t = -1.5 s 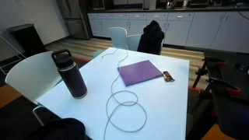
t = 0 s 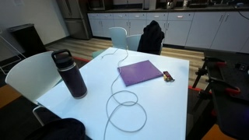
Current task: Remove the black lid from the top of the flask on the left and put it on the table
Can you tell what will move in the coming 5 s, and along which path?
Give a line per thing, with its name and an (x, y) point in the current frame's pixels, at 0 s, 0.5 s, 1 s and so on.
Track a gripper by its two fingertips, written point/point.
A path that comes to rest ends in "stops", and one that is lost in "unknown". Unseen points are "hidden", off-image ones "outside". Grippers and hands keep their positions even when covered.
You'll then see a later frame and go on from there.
gripper: outside outside outside (104, 15)/(107, 16) (96, 24)/(100, 28) (93, 32)/(99, 39) (78, 41)/(83, 50) (69, 36)/(70, 44) (69, 42)/(69, 48) (69, 45)/(70, 51) (68, 52)/(69, 56)

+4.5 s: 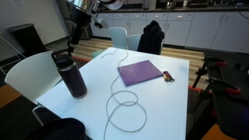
black lid with handle: (63, 59) (63, 59) (62, 59) (61, 58) (57, 55) (54, 48) (60, 37) (84, 39) (97, 48) (102, 61) (104, 66)
gripper: (69, 46)/(70, 52) (68, 52)/(69, 56) (67, 53)/(68, 55) (66, 53)/(67, 55) (63, 50)/(64, 52) (60, 44)/(60, 46) (66, 32)/(66, 33) (90, 35)/(89, 36) (101, 46)/(101, 47) (105, 59)/(105, 60) (109, 68)/(109, 70)

